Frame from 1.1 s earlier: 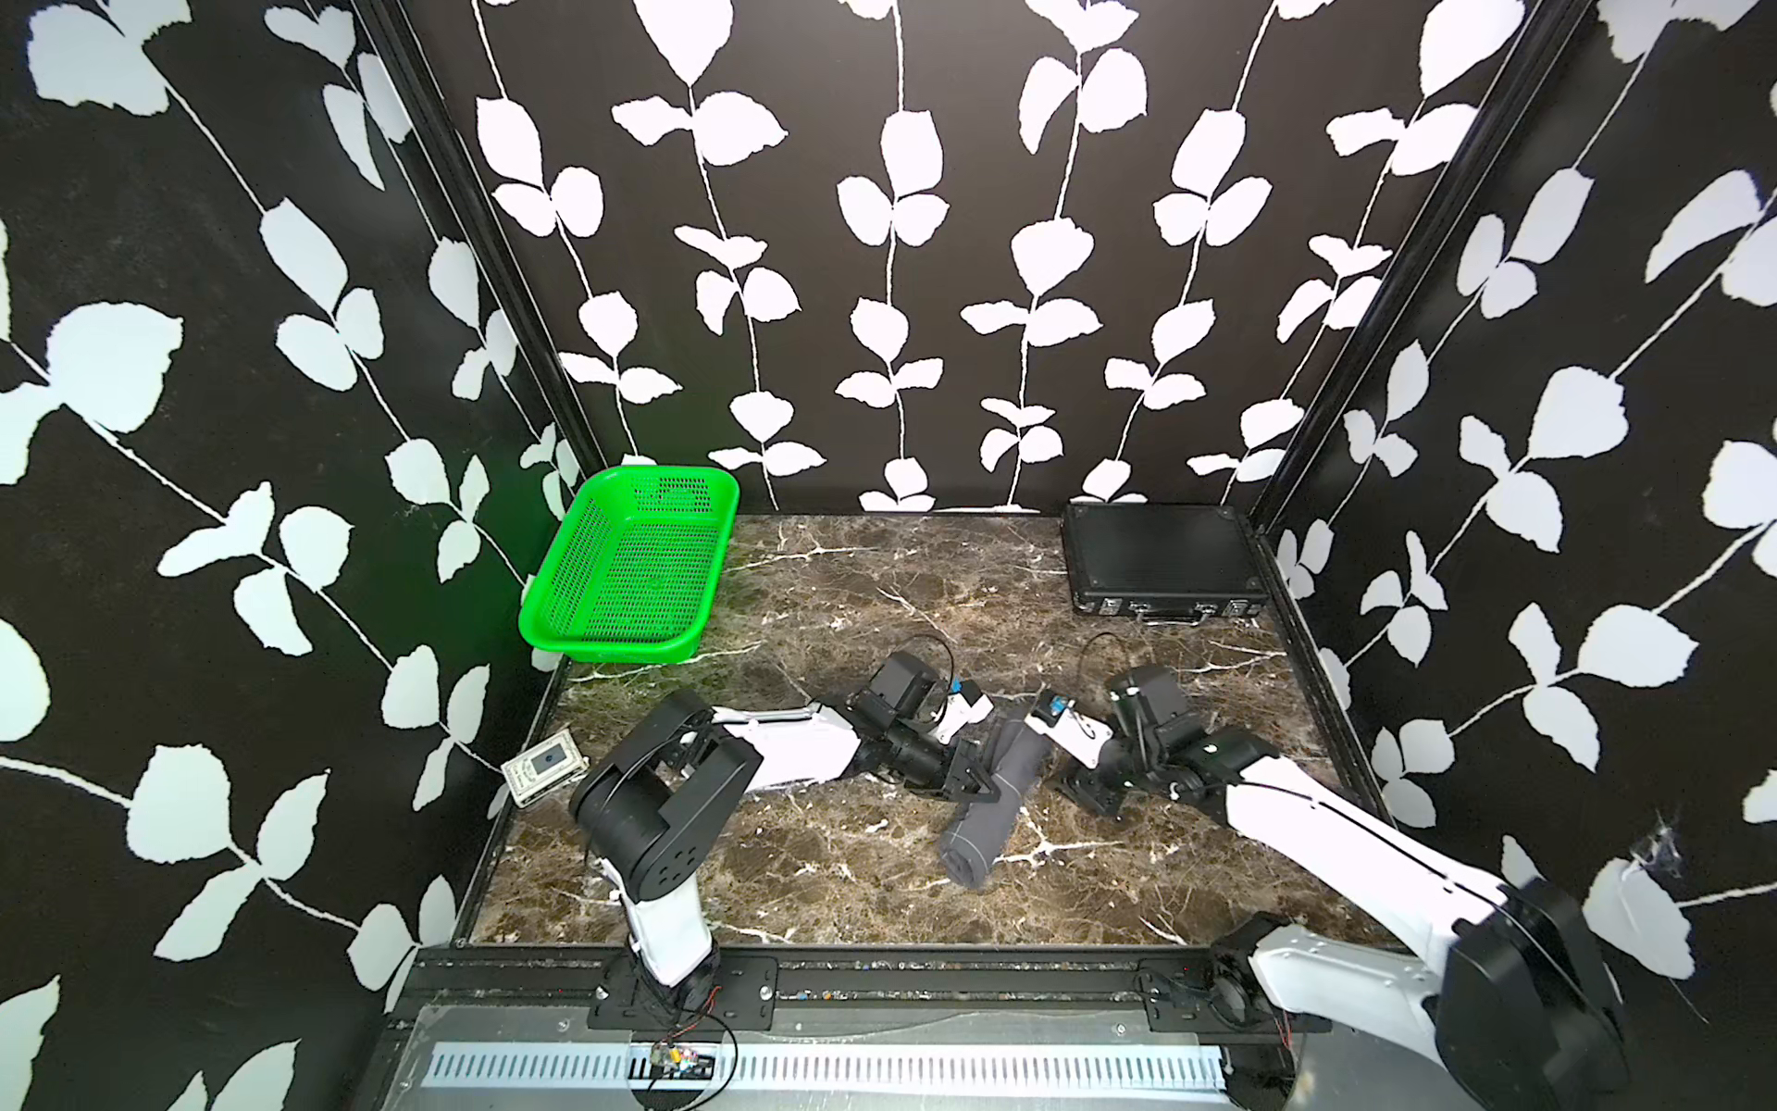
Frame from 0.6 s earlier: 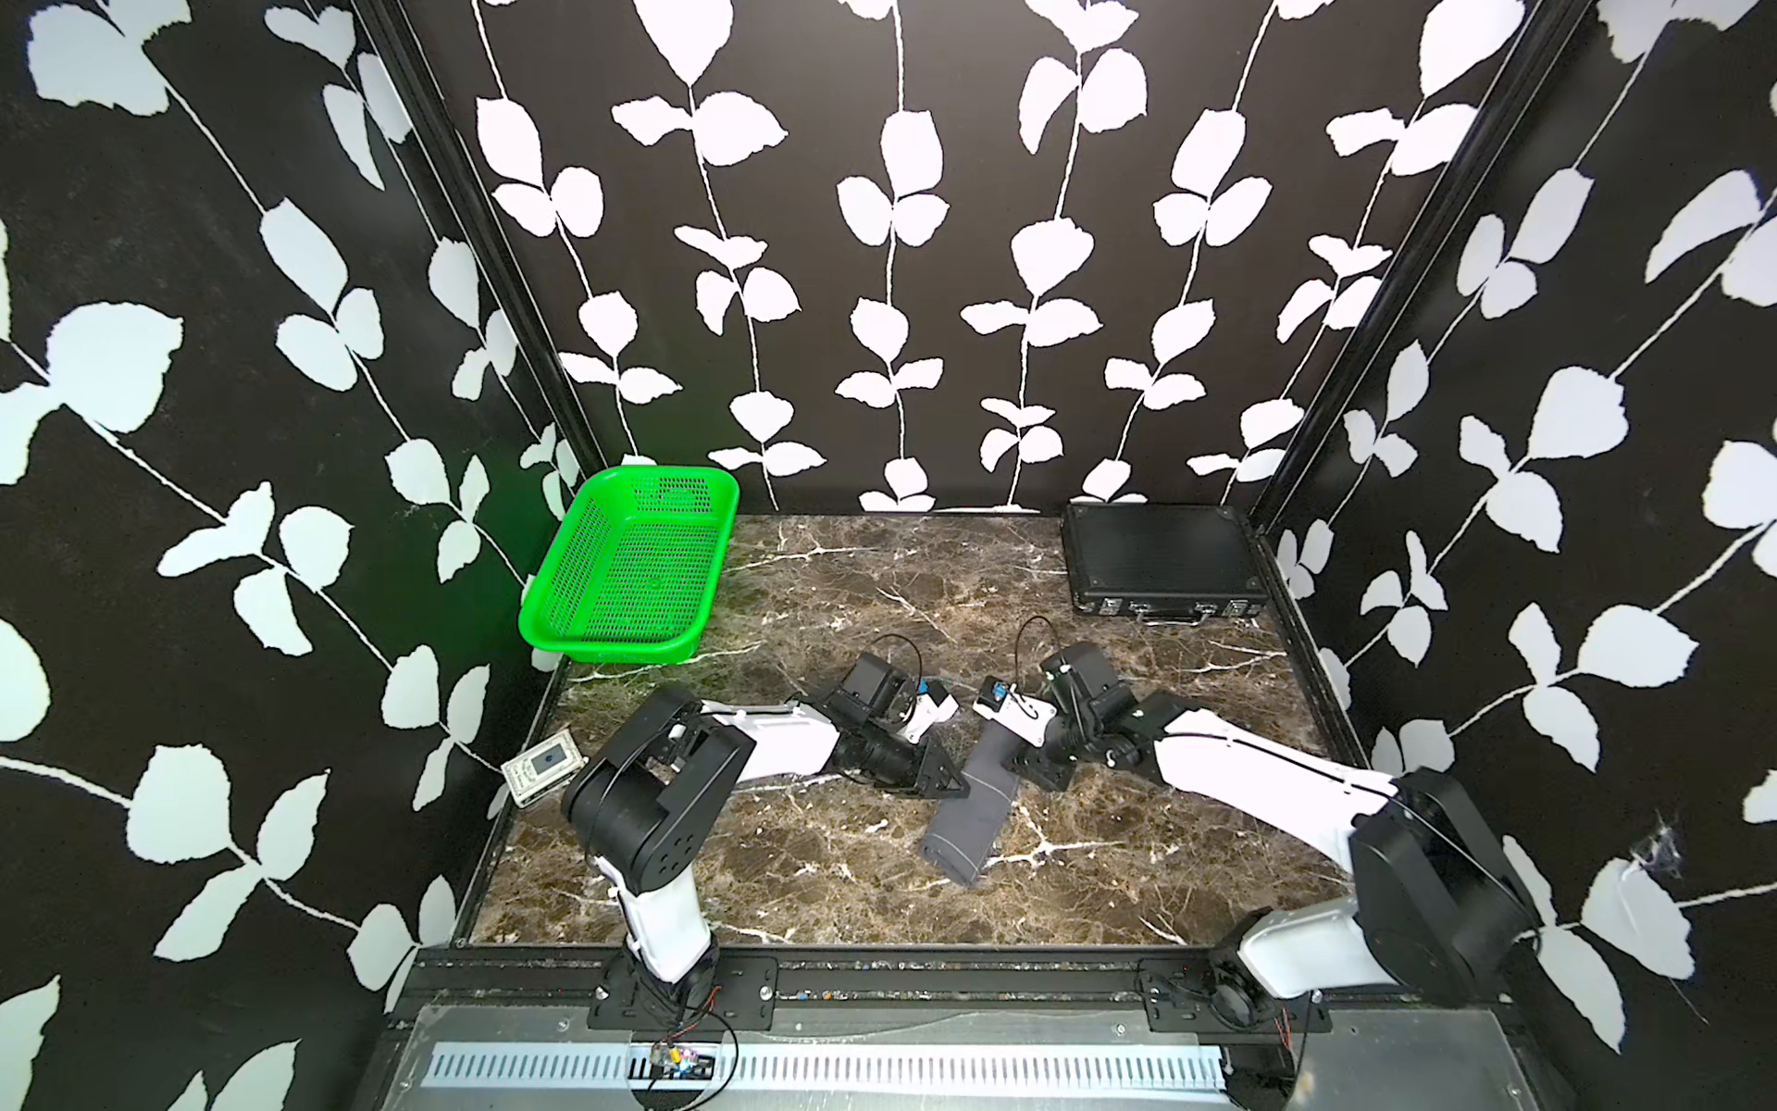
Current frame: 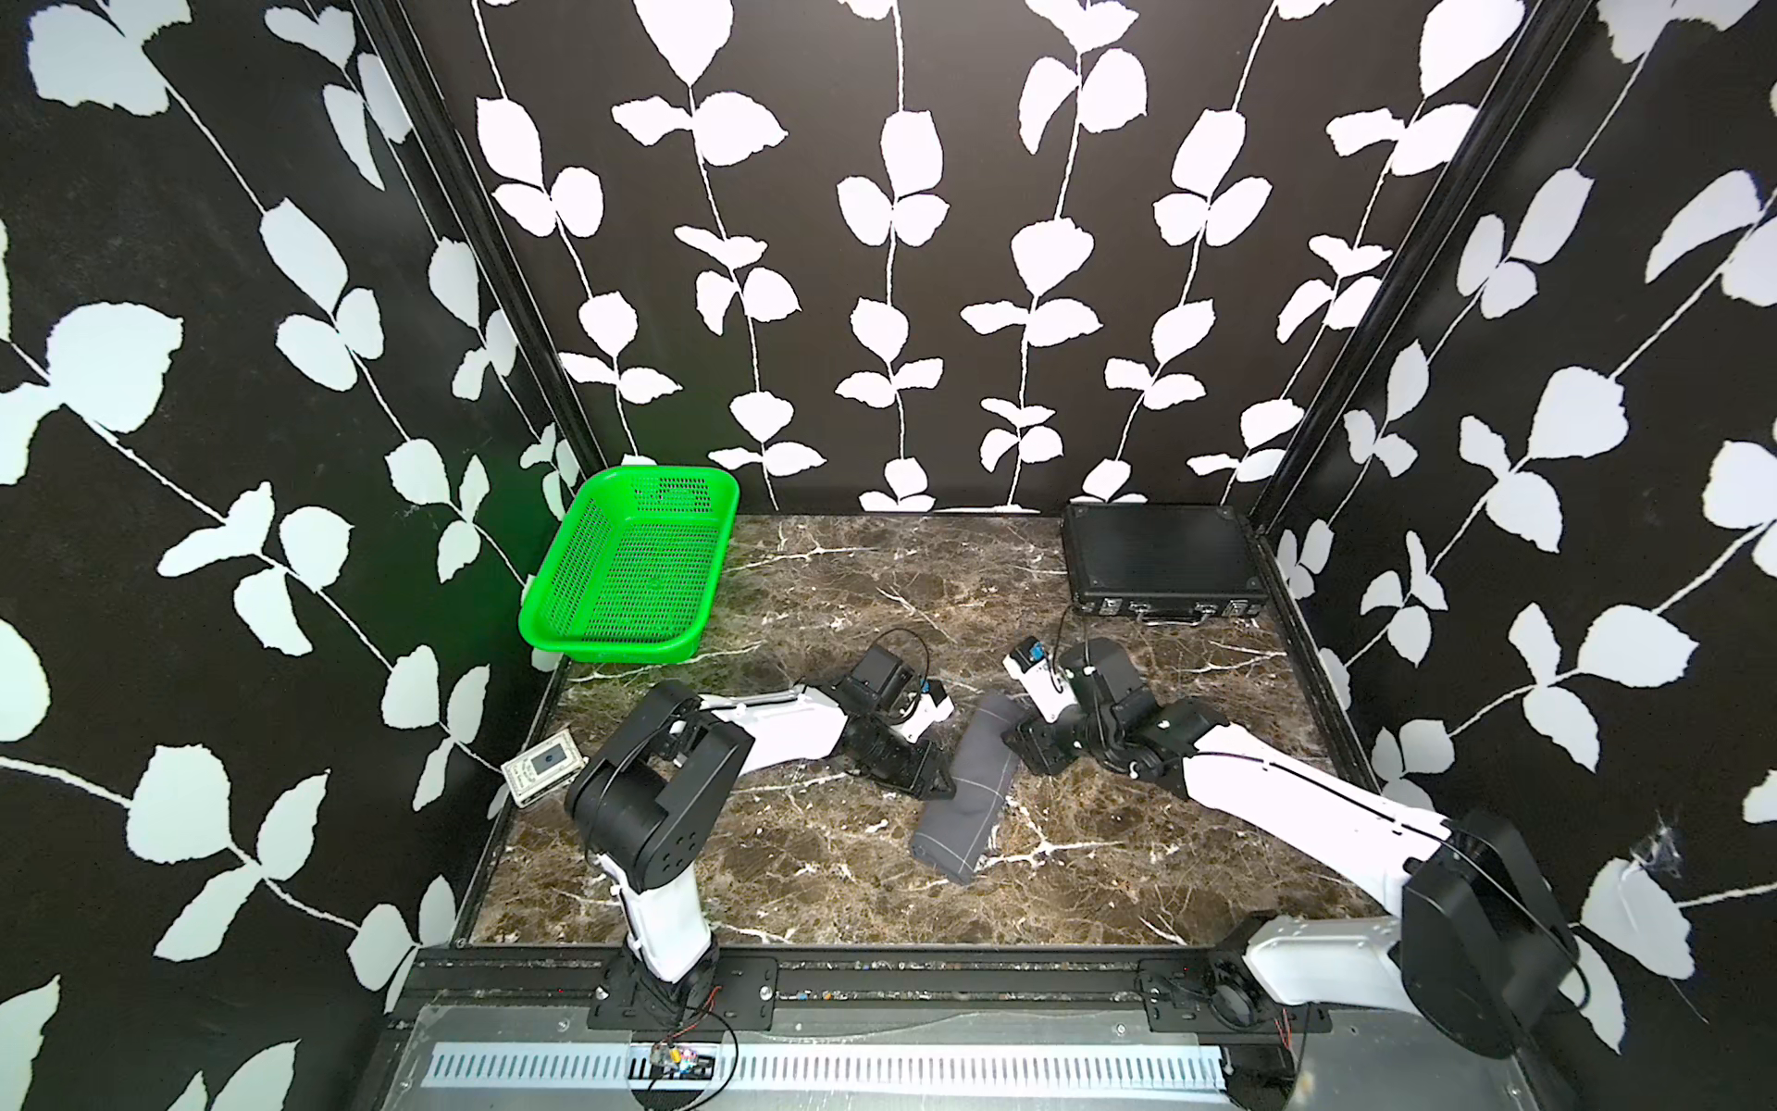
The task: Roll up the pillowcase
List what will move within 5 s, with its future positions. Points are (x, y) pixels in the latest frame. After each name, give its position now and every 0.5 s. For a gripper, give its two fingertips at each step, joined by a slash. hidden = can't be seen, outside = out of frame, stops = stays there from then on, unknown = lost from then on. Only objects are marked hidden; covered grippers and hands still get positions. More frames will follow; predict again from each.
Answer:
rolled grey pillowcase: (969, 789) (969, 783) (969, 783) (967, 783) (954, 778) (920, 752) (814, 664) (679, 579) (625, 569) (616, 564) (636, 564)
left gripper: (950, 797)/(958, 783) (941, 780)/(961, 747) (977, 822)/(962, 793) (1003, 856)/(961, 830) (993, 857)/(950, 826) (961, 827)/(923, 799) (868, 718)/(835, 699) (746, 632)/(713, 617) (680, 583)/(650, 575) (675, 578)/(641, 569) (689, 594)/(655, 583)
right gripper: (1002, 742)/(1013, 730) (1008, 750)/(1016, 736) (1067, 738)/(1070, 718) (1113, 728)/(1113, 703) (1114, 730)/(1114, 705) (1116, 730)/(1116, 705) (1111, 730)/(1111, 705) (1105, 725)/(1105, 700) (1124, 705)/(1122, 678) (1122, 680)/(1122, 655) (1108, 678)/(1108, 653)

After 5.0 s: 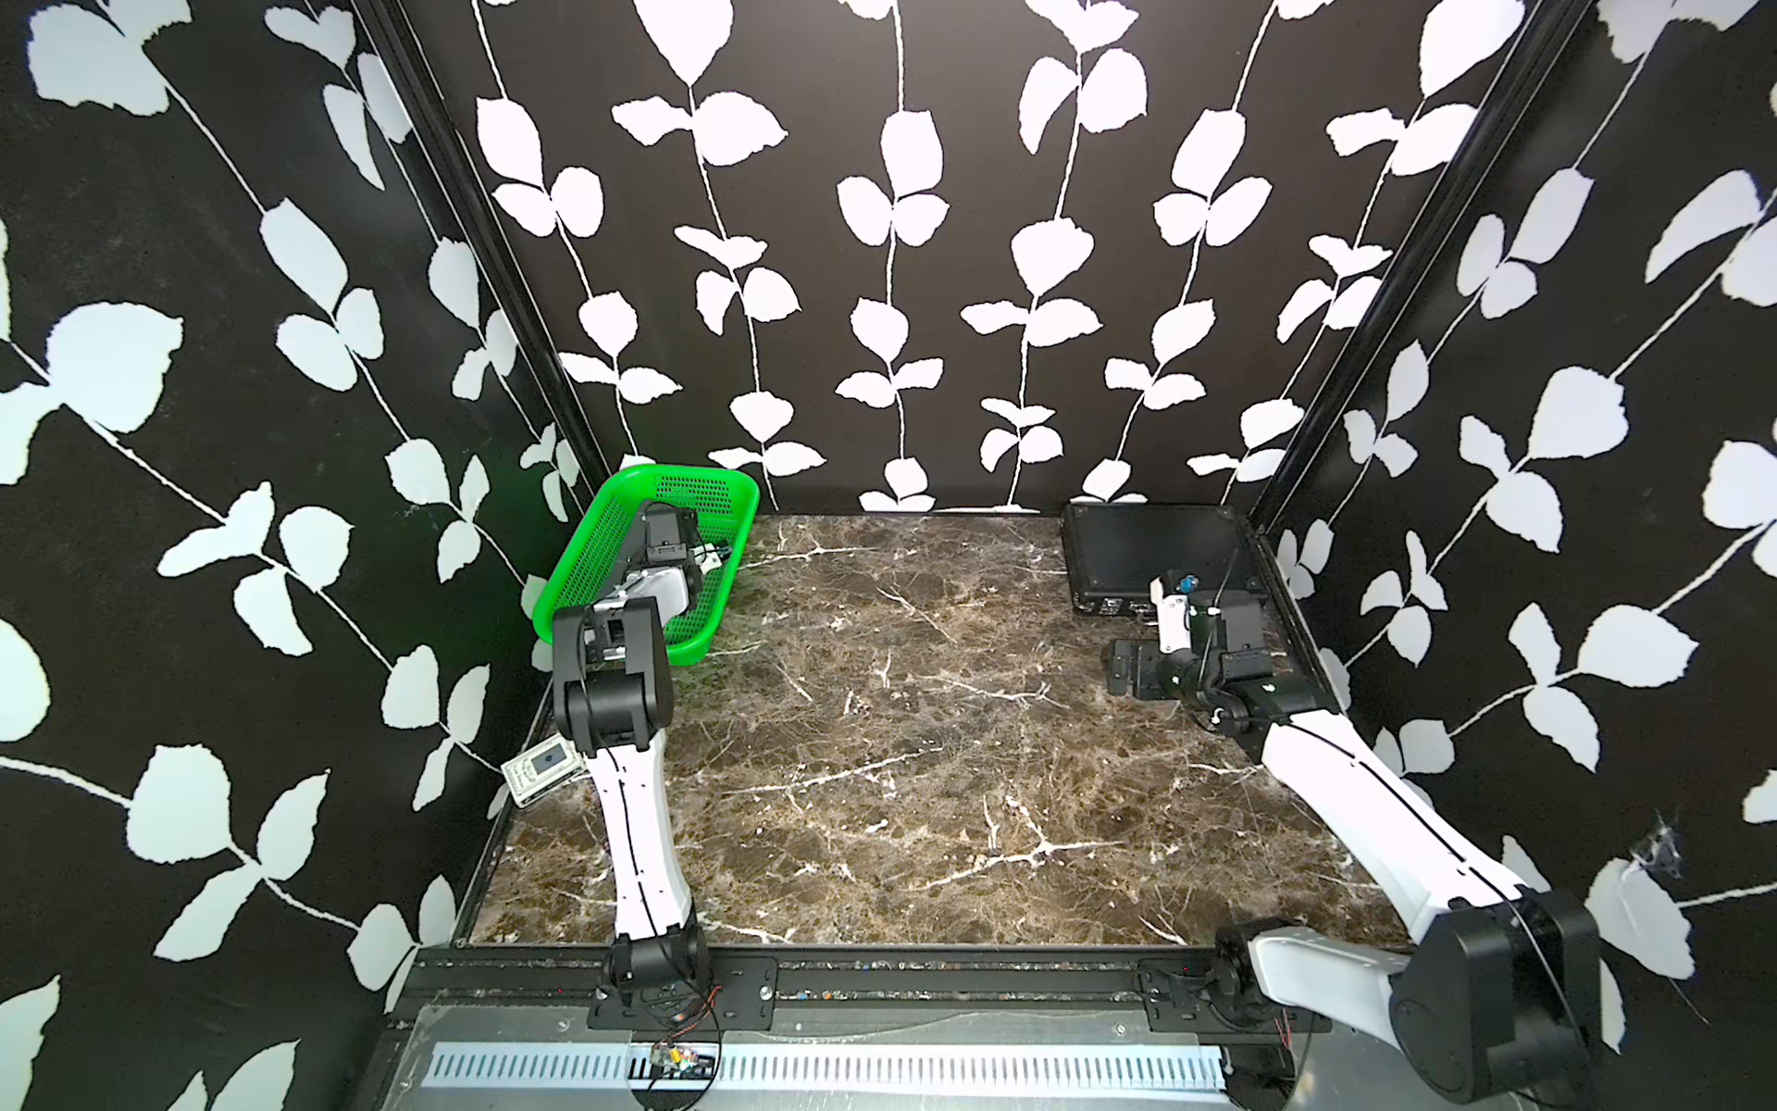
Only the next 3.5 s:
left gripper: (689, 594)/(655, 583) (693, 596)/(661, 590) (686, 589)/(664, 599) (626, 579)/(613, 563) (612, 574)/(603, 560) (632, 572)/(624, 558) (669, 596)/(664, 576) (714, 628)/(714, 600)

